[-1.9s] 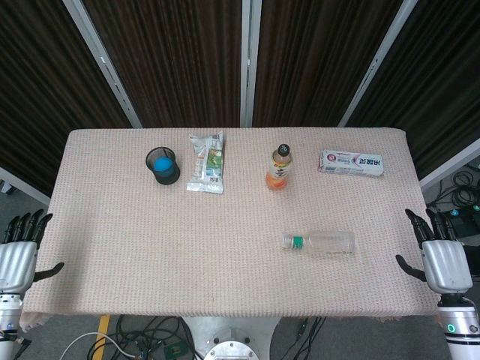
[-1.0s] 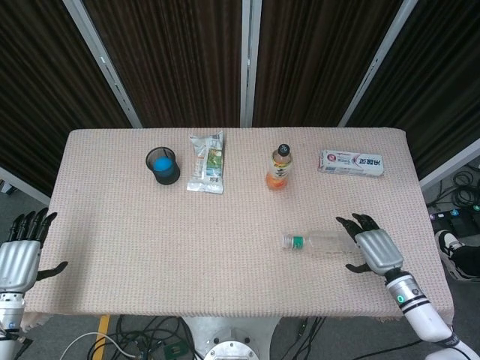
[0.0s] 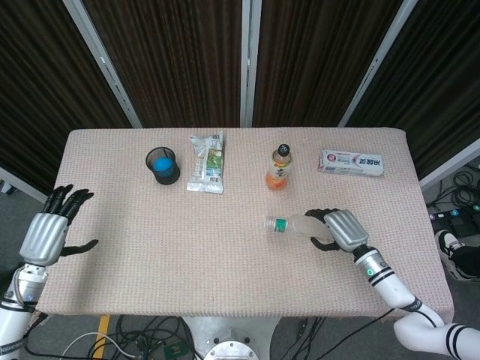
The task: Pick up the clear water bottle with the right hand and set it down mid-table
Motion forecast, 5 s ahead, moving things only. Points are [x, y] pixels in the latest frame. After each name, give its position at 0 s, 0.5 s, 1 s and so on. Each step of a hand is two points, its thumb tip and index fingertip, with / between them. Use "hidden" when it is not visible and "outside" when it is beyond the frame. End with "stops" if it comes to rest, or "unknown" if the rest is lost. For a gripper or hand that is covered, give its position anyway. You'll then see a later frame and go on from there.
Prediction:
clear water bottle with green label: [301, 227] [257, 220] [237, 224] [231, 224] stops
white bottle cap: [269, 223] [220, 217] [200, 223] [194, 224] [193, 224] [192, 224] [190, 226] [191, 227] [191, 228] [193, 223] [191, 227]
left robot hand: [97, 241]/[93, 194] [156, 232]/[166, 185] [179, 231]/[189, 184] [188, 232]/[199, 185] [189, 233]/[202, 186] [191, 234]/[204, 187] [192, 236]/[205, 187] [190, 236]/[203, 188] stops
right robot hand: [311, 238]/[305, 214] [264, 232]/[257, 206] [247, 235]/[239, 210] [241, 236]/[233, 210] [240, 236]/[232, 210] [239, 236]/[231, 210] [238, 238]/[229, 212] [239, 238]/[230, 213] [239, 238]/[229, 214] [241, 236]/[233, 210] [239, 238]/[230, 213]

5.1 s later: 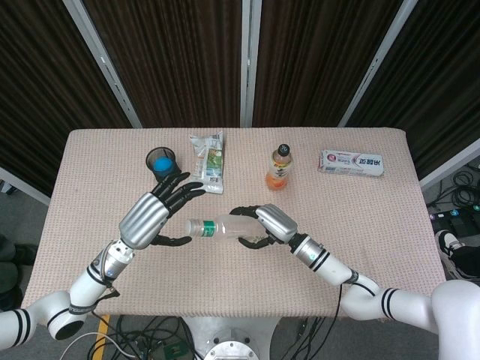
clear water bottle with green label: [227, 227] [229, 227] [227, 227] [229, 225] [231, 223] [232, 222] [231, 222] [231, 221] [239, 219] [265, 215] [268, 218]
white bottle cap: [191, 228] [191, 228] [190, 228] [192, 224] [193, 222] [194, 221] [194, 220] [190, 219] [183, 215] [163, 213] [155, 220]
left robot hand: [191, 239]/[205, 191] [190, 238]/[203, 190] [191, 238]/[205, 191] [189, 239]/[201, 200] [189, 236]/[200, 207] [189, 232]/[201, 210] [189, 231]/[200, 212] [188, 229]/[199, 212] [182, 225]/[191, 208] [163, 222]/[170, 206] [158, 233]/[169, 199]
right robot hand: [239, 238]/[229, 214] [241, 239]/[232, 214] [238, 239]/[229, 214] [240, 237]/[231, 211] [242, 235]/[233, 209] [242, 234]/[233, 208] [242, 234]/[233, 208] [241, 233]/[233, 207] [249, 231]/[242, 206] [276, 227]/[268, 203] [279, 228]/[271, 205]

